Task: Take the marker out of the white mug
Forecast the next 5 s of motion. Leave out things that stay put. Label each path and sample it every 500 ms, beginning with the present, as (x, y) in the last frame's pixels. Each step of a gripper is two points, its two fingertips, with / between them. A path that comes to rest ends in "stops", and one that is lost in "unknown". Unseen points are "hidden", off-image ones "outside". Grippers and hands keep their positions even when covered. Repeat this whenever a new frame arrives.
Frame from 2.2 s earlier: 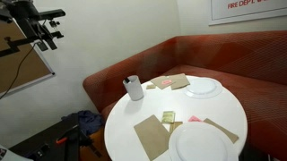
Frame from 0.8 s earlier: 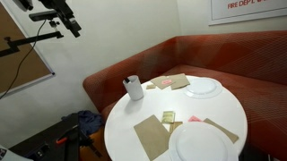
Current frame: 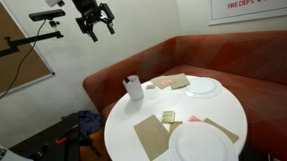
gripper: (113, 34)/(98, 41) (118, 46)/(100, 51) (122, 56)/(104, 60) (123, 56)/(105, 60) (125, 58)/(110, 63) (128, 61)/(116, 67) (126, 69)/(118, 74) (129, 72)/(122, 77) (130, 75)/(125, 79) (130, 76)/(126, 80) (131, 78)/(126, 82)

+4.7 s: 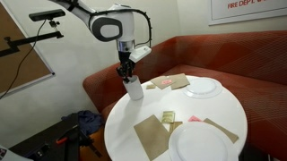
white marker with black cap: (133, 88) (133, 88) (133, 87) (133, 83) (129, 74) (122, 63) (123, 60) (125, 64) (121, 75) (113, 90) (111, 99)
gripper: (130, 77)/(126, 81) (131, 79)/(127, 82) (131, 80)/(129, 82) (129, 77)/(128, 79) (125, 67)/(123, 69) (117, 56)/(115, 58) (117, 51)/(114, 53) (123, 53)/(119, 55) (123, 66)/(119, 67) (118, 82)/(115, 82) (119, 92)/(115, 91)

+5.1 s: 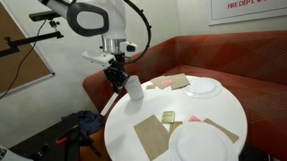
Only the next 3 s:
white marker with black cap: (111, 102) (116, 105) (121, 111) (126, 117) (126, 118) (122, 114) (118, 110)
gripper: (119, 93)/(116, 92) (124, 97)/(122, 96) (132, 105)/(129, 103) (135, 111)/(132, 108) (141, 110)/(131, 102) (140, 96)/(128, 90) (127, 81)/(115, 78)

